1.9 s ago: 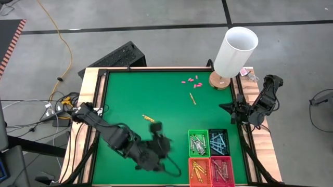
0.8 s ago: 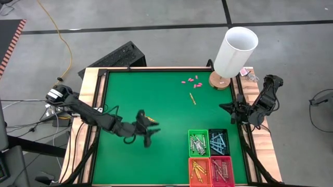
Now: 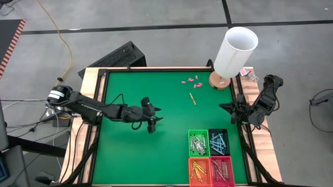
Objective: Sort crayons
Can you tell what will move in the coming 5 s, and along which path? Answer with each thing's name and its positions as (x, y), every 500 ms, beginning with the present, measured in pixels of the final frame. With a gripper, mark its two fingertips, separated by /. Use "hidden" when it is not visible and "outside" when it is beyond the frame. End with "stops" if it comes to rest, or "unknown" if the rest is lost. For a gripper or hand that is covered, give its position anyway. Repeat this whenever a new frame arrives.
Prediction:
yellow crayon: hidden hidden hidden (150, 117) (152, 113) (154, 110) (154, 109) (155, 109) hidden hidden hidden
robot's left gripper: (162, 110)/(164, 117) (158, 112)/(159, 119) (152, 113)/(152, 120) (149, 111)/(150, 118) (151, 108)/(152, 115) (153, 103)/(153, 110) (155, 108)/(154, 113) (154, 110)/(154, 111) (165, 110)/(165, 110) (186, 130)/(186, 130) (199, 153)/(199, 153)

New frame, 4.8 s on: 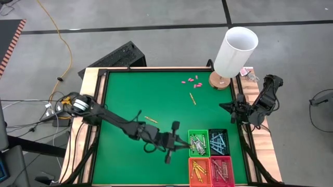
robot's left gripper: (190, 145)/(190, 145) (208, 163)/(208, 163) (204, 168)/(203, 170) (206, 133)/(207, 138) (194, 102)/(195, 106) (189, 89)/(189, 93) (188, 86)/(188, 90) (175, 78)/(176, 83) (159, 78)/(160, 83) (158, 88)/(159, 92) (158, 96)/(159, 100)
robot's right gripper: (220, 105)/(220, 105) (220, 106)/(220, 106) (220, 106)/(220, 106) (220, 106)/(220, 106) (220, 106)/(220, 106) (220, 106)/(220, 106) (219, 106)/(219, 106) (218, 101)/(218, 101) (214, 103)/(214, 103) (204, 96)/(204, 96) (198, 98)/(198, 98)

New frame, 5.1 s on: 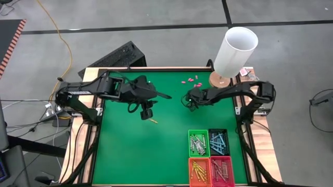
yellow crayon: (151, 119) (151, 119) (151, 119) hidden (156, 121) (157, 121) (158, 120) (160, 121) (169, 124) (182, 138) (186, 145)
yellow crayon: hidden hidden (170, 113) hidden hidden hidden hidden hidden (107, 122) stops
robot's left gripper: (158, 96)/(158, 101) (155, 101)/(156, 106) (154, 107)/(155, 111) (159, 116)/(159, 122) (161, 113)/(158, 120) (160, 116)/(156, 121) (160, 117)/(157, 122) (160, 120)/(159, 121) (167, 121)/(167, 121) (181, 138)/(181, 138) (187, 147)/(186, 148)
robot's right gripper: (197, 99)/(197, 99) (185, 103)/(185, 103) (191, 102)/(191, 102) (211, 99)/(211, 99) (211, 100)/(211, 100) (211, 101)/(211, 101) (211, 100)/(211, 100) (211, 100)/(211, 100) (211, 100)/(211, 100) (211, 103)/(211, 103) (212, 99)/(212, 99)

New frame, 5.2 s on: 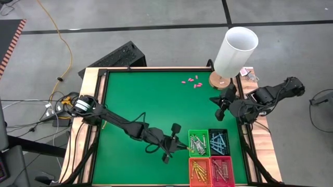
yellow crayon: (188, 149) (196, 173) (198, 180) stops
robot's left gripper: (187, 148)/(187, 148) (199, 163)/(199, 163) (199, 160)/(199, 161) (168, 123)/(168, 123) (140, 114)/(140, 114) (120, 119)/(120, 119) (117, 116)/(117, 116) (107, 117)/(107, 117) (116, 130)/(116, 130) (106, 127)/(106, 127) (103, 125)/(103, 125)
robot's right gripper: (213, 98)/(213, 98) (215, 97)/(215, 97) (216, 96)/(216, 96) (218, 96)/(218, 96) stops

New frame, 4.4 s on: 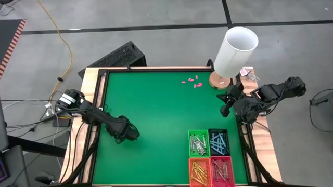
robot's left gripper: (107, 128)/(107, 128) (104, 125)/(104, 125) (104, 123)/(104, 123) (107, 128)/(107, 128) (120, 129)/(120, 129) (133, 127)/(133, 127) (138, 117)/(137, 122) (139, 111)/(137, 117) (137, 110)/(135, 116) (138, 113)/(137, 114) (138, 113)/(138, 113)

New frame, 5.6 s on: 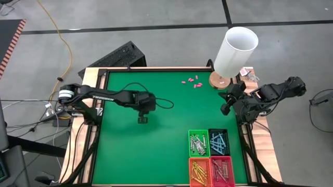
yellow crayon: hidden (172, 117) (186, 138) (200, 160) (205, 167) stops
robot's left gripper: (149, 110)/(149, 110) (174, 117)/(174, 117) (188, 137)/(188, 137) (209, 162)/(209, 163) (209, 170)/(209, 170) (208, 167)/(208, 170) (206, 159)/(206, 162) (182, 137)/(182, 140) (149, 118)/(149, 120) (131, 115)/(130, 117) (131, 113)/(131, 115)
robot's right gripper: (221, 93)/(221, 93) (223, 89)/(223, 89) (224, 88)/(224, 88) (224, 88)/(224, 88) (225, 88)/(225, 88) (225, 89)/(225, 89) (225, 88)/(225, 88) (225, 96)/(225, 96) (226, 113)/(226, 113) (237, 123)/(237, 123) (232, 122)/(232, 122)

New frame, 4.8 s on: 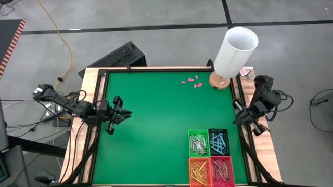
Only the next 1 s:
robot's right gripper: (236, 122)/(236, 122) (230, 123)/(230, 123) (223, 131)/(223, 131)

